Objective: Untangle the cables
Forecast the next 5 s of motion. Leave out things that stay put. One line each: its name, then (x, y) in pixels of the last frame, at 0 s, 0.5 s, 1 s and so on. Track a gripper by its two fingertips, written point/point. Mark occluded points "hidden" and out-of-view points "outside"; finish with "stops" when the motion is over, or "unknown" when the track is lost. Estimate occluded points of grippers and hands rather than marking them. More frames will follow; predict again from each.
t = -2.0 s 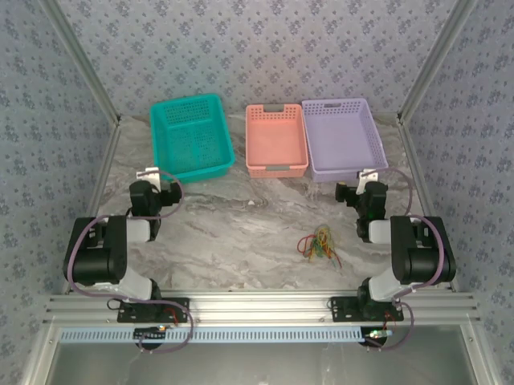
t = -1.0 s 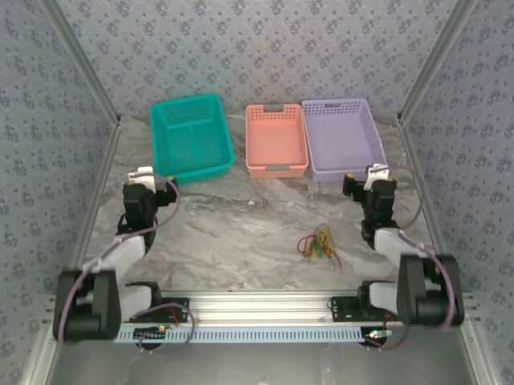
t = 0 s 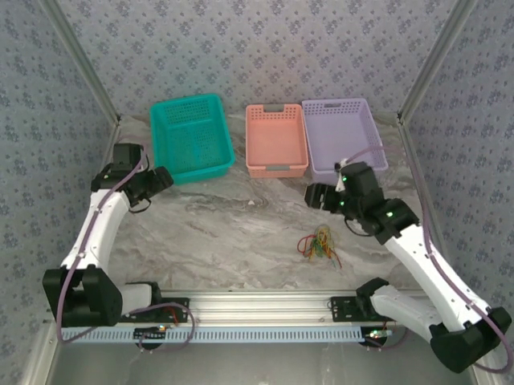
teal basket: (192, 138) (192, 138) (193, 138) (206, 135) (215, 135) stops
multicolored cable bundle: (320, 245) (320, 245) (320, 245) (320, 245) (320, 245) (320, 245) (305, 234) (281, 219) (284, 220) stops
red cable: (315, 245) (315, 245) (315, 245) (315, 245) (315, 245) (315, 246) (299, 236) (275, 220) (277, 220) (268, 216) (254, 211)
green cable: (321, 245) (321, 245) (321, 245) (321, 245) (321, 245) (321, 245) (306, 235) (282, 221) (284, 221) (285, 219) (284, 216)
robot's left gripper: (143, 194)/(165, 181) (156, 194)/(179, 184) (154, 173)/(171, 166) (168, 169)/(170, 169) (174, 168)/(176, 168) (168, 170)/(183, 169) (191, 174)/(208, 173) (242, 223)/(253, 223) (262, 220)/(266, 220) (263, 211)/(263, 211) (229, 205)/(229, 205)
robot's right gripper: (310, 192)/(332, 196) (314, 225)/(332, 230) (313, 225)/(332, 230) (315, 225)/(334, 230) (315, 227)/(335, 232) (315, 232)/(331, 236) (311, 236)/(311, 236) (280, 210)/(281, 210) (280, 212)/(281, 212) (287, 209)/(288, 209) (294, 205)/(294, 205)

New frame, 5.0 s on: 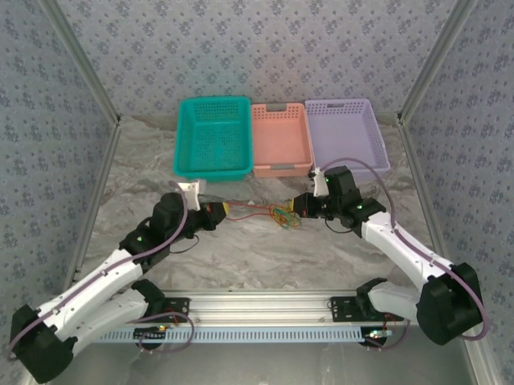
multicolored cable bundle: (286, 217) (292, 219) (316, 229) (320, 230) stops
red cable: (253, 210) (241, 209) (231, 198) (238, 199) (244, 199) (249, 200) (255, 199) (266, 195) (277, 191) (253, 162) (213, 119)
green cable: (284, 216) (289, 218) (315, 229) stops
robot's left gripper: (225, 205)/(225, 205) (209, 203)/(209, 203) (201, 188)/(201, 188) (214, 187)/(214, 187) (219, 187)/(219, 187) (221, 187)/(221, 187) (239, 202)/(239, 202) (263, 222)/(263, 222) (270, 218)/(270, 218) (241, 173)/(241, 173) (189, 116)/(189, 116)
robot's right gripper: (294, 205)/(295, 205) (298, 207)/(300, 207) (317, 215)/(322, 216) (309, 197)/(328, 202) (270, 207)/(286, 213) (279, 205)/(280, 205) (306, 165)/(307, 165) (310, 115)/(311, 116) (296, 105)/(297, 105) (294, 97)/(310, 106) (316, 140)/(334, 146)

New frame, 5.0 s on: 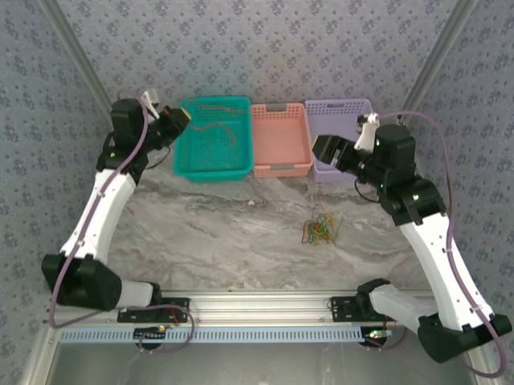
multicolored cable bundle: (320, 229) (320, 229) (320, 229) (320, 229) (320, 229) (320, 229) (310, 222) (305, 216) (309, 224) stops
red cable: (213, 119) (212, 129) (212, 140) (211, 149) stops
green cable: (318, 229) (318, 229) (318, 229) (318, 229) (318, 229) (317, 229) (302, 220) (276, 201) (254, 193) (259, 187) (265, 191)
robot's left gripper: (188, 116)/(188, 116) (194, 121)/(194, 121) (201, 137)/(211, 128) (238, 158)/(249, 156) (288, 236)/(297, 237) (308, 237)/(316, 239) (293, 230)/(293, 230) (243, 203)/(243, 203) (228, 206)/(228, 206) (235, 203)/(235, 203) (244, 208)/(244, 208)
robot's right gripper: (316, 141)/(334, 147) (308, 168)/(328, 171) (298, 155)/(318, 157) (314, 209)/(332, 216) (318, 224)/(329, 229) (319, 223)/(325, 225) (325, 219)/(325, 219) (330, 200)/(331, 201) (325, 206)/(326, 206) (311, 185)/(331, 191) (283, 170)/(301, 176)

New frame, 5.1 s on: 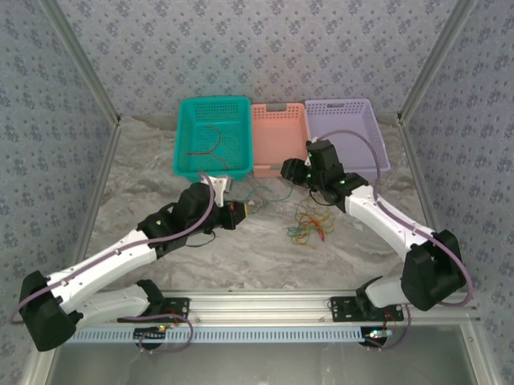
green cable: (266, 192) (258, 177) (258, 171) (264, 177) (267, 179) (263, 176) (259, 175) (262, 174) (261, 153) (268, 124) (266, 136)
robot's left gripper: (246, 208)/(246, 208) (235, 201)/(235, 201) (235, 194)/(235, 194) (242, 198)/(242, 198) (244, 199)/(244, 199) (235, 193)/(235, 193) (229, 179)/(229, 179) (236, 160)/(236, 160) (242, 140)/(242, 140) (244, 130)/(244, 130) (255, 142)/(255, 142)
robot's right gripper: (285, 168)/(296, 172) (307, 164)/(308, 164) (291, 167)/(311, 173) (273, 151)/(295, 155) (275, 145)/(287, 146) (299, 146)/(300, 146) (308, 180)/(309, 181) (304, 185)/(304, 186) (299, 183)/(298, 189) (317, 139)/(330, 149) (262, 139)/(282, 140)

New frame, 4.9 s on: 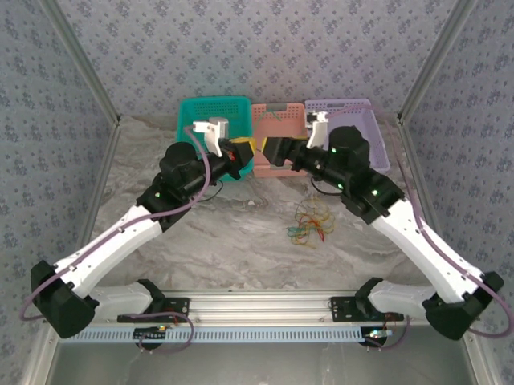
green cable: (264, 135) (277, 148) (280, 144) (281, 155) (277, 148) (276, 150) (274, 154) (271, 156) (267, 158) (275, 163) (289, 162)
robot's left gripper: (255, 141)/(255, 141) (268, 150)/(268, 150) (274, 140)/(274, 140) (274, 157)/(274, 157) (268, 151)/(268, 151) (268, 152)/(268, 152) (267, 150)/(268, 150) (262, 140)/(271, 139) (260, 138)/(260, 138) (242, 132)/(247, 130) (211, 137)/(226, 131)
robot's right gripper: (265, 140)/(285, 140) (259, 128)/(261, 129) (260, 118)/(261, 118) (275, 130)/(293, 128) (270, 176)/(286, 161) (262, 169)/(268, 163) (264, 170)/(265, 169) (264, 175)/(264, 174) (264, 178)/(264, 177) (261, 180)/(262, 180) (291, 165)/(292, 165)

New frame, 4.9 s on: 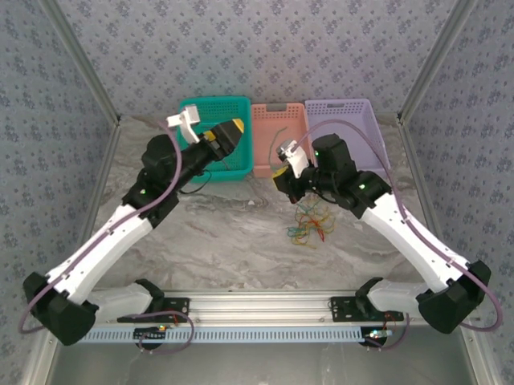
green cable: (281, 166) (311, 152) (336, 139) (308, 133) (279, 134) stops
robot's left gripper: (227, 129)/(240, 122) (230, 185)/(246, 183) (240, 232)/(252, 235) (233, 229)/(243, 231) (231, 229)/(242, 232) (229, 229)/(239, 232) (226, 230)/(239, 233) (233, 233)/(246, 237) (260, 238)/(275, 242) (283, 228)/(298, 232) (291, 229)/(291, 229)
robot's right gripper: (273, 179)/(273, 178) (318, 138)/(319, 138) (329, 113)/(330, 113) (303, 102)/(303, 102) (269, 103)/(269, 103) (270, 127)/(271, 127) (269, 124)/(280, 127) (309, 163)/(323, 167) (316, 215)/(333, 223) (320, 218)/(320, 218) (323, 213)/(324, 213)

